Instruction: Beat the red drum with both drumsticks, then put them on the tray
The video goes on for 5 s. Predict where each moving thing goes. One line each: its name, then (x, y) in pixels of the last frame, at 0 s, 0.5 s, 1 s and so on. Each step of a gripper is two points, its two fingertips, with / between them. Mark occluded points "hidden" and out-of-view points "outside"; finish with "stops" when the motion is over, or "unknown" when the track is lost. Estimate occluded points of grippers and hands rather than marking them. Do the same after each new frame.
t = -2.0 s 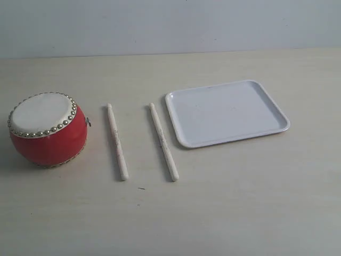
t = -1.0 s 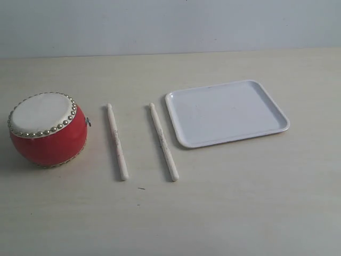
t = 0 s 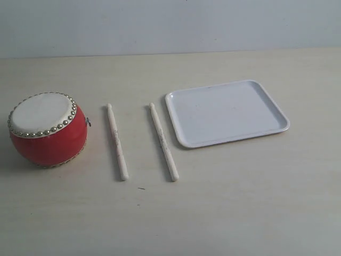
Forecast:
red drum: (48, 130) (48, 130) (48, 130) (48, 130) (48, 130) (48, 130) (48, 130) (46, 129) (39, 127) (35, 127) (35, 127)
robot's left gripper: outside outside outside outside (79, 85)/(80, 85) (116, 127)/(116, 127) (112, 133)/(132, 133) (119, 135)/(137, 136) (106, 131)/(124, 131) (110, 139)/(128, 139) (117, 136)/(125, 136)

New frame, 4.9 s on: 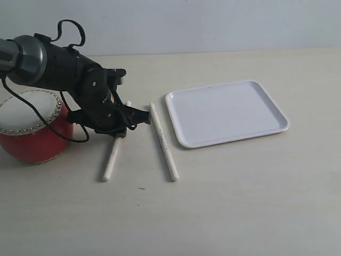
wooden drumstick: (118, 141) (115, 117) (72, 94) (29, 72) (9, 96) (3, 111) (4, 111) (4, 112) (16, 122) (27, 128) (28, 130)
robot's left gripper: (117, 136)/(125, 136) (115, 111)/(123, 111) (92, 54)/(101, 55) (31, 40)/(42, 42) (4, 88)/(15, 91) (3, 108)/(13, 111) (3, 108)/(13, 111) (3, 108)/(13, 111) (11, 111)/(21, 113) (27, 120)/(37, 122) (27, 121)/(37, 123)
robot's right gripper: outside outside outside outside outside outside (185, 77)/(186, 77) (157, 127)/(160, 125) (141, 124)/(156, 117) (147, 122)/(162, 116) (144, 132)/(158, 126)

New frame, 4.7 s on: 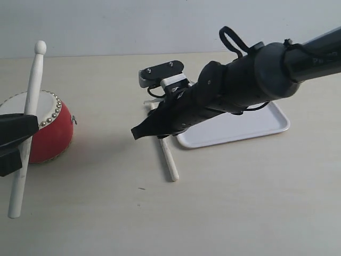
wooden drumstick: (28, 129) (27, 130) (27, 131) (27, 131) (27, 128) (27, 121) (27, 114) (20, 101) (12, 87) (3, 73) (1, 82)
wooden drumstick: (164, 142) (164, 142) (163, 142) (165, 141) (166, 134) (157, 121) (148, 107) (135, 100) (120, 93) (106, 87) (95, 88)
robot's left gripper: (27, 120)/(37, 123) (27, 121)/(37, 123) (27, 121)/(37, 123) (27, 121)/(37, 124) (27, 122)/(37, 124) (27, 123)/(37, 126) (27, 112)/(37, 115) outside/(6, 66) outside outside outside
robot's right gripper: (150, 130)/(164, 124) (142, 131)/(156, 125) (161, 134)/(175, 127) (159, 143)/(173, 136) (162, 141)/(169, 138) (160, 142)/(166, 138) (140, 109)/(147, 105) (135, 105)/(141, 99) (104, 94)/(108, 85) (102, 89)/(105, 79) (99, 90)/(103, 81)

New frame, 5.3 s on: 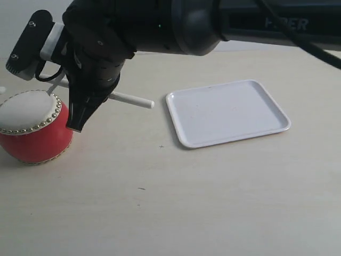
wooden drumstick: (2, 91) hidden (3, 115) hidden (1, 93) hidden hidden (3, 102) hidden hidden hidden
wooden drumstick: (88, 89) (89, 97) (89, 96) (92, 110) (84, 72) (91, 101) (99, 126) (90, 87) (88, 82) (96, 119) (86, 60)
robot's right gripper: (89, 99)/(92, 90) (94, 111)/(98, 102) (92, 109)/(95, 100) (87, 92)/(91, 83) (90, 106)/(94, 97) (93, 116)/(96, 108) (107, 139)/(110, 131) (84, 94)/(88, 85) (82, 75)/(87, 66) (105, 139)/(108, 131) (86, 72)/(91, 63)

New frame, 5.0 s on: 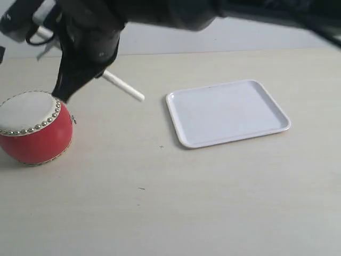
wooden drumstick: hidden (56, 8) (128, 12) (166, 44) (187, 77) (188, 92) (193, 93) (193, 101) (193, 109) (191, 112) (192, 112)
wooden drumstick: (86, 60) (148, 0) (180, 0) (196, 30) (203, 60) (202, 86) (206, 99) (207, 104) (206, 109) stops
robot's left gripper: outside outside (125, 6)/(134, 4) (174, 39)/(181, 36) (188, 82)/(194, 78) (184, 88)/(190, 84) (188, 93)/(194, 89) (189, 99)/(194, 95) (185, 103)/(193, 97) (182, 107)/(193, 99) (185, 71)/(196, 61)
robot's right gripper: (86, 72)/(91, 63) outside outside (189, 33)/(196, 27) (198, 70)/(204, 65) (200, 90)/(206, 85) (201, 103)/(206, 99) (205, 107)/(210, 103) (202, 110)/(207, 105) (199, 116)/(209, 108) (193, 92)/(206, 85)

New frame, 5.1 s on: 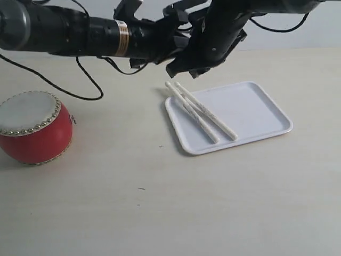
robot's left gripper: (188, 51)/(197, 44) outside outside outside outside outside outside outside outside outside outside
robot's right gripper: (192, 78)/(201, 73) (207, 45)/(207, 45) outside outside (321, 42)/(322, 42) outside outside (336, 159)/(336, 159) stops

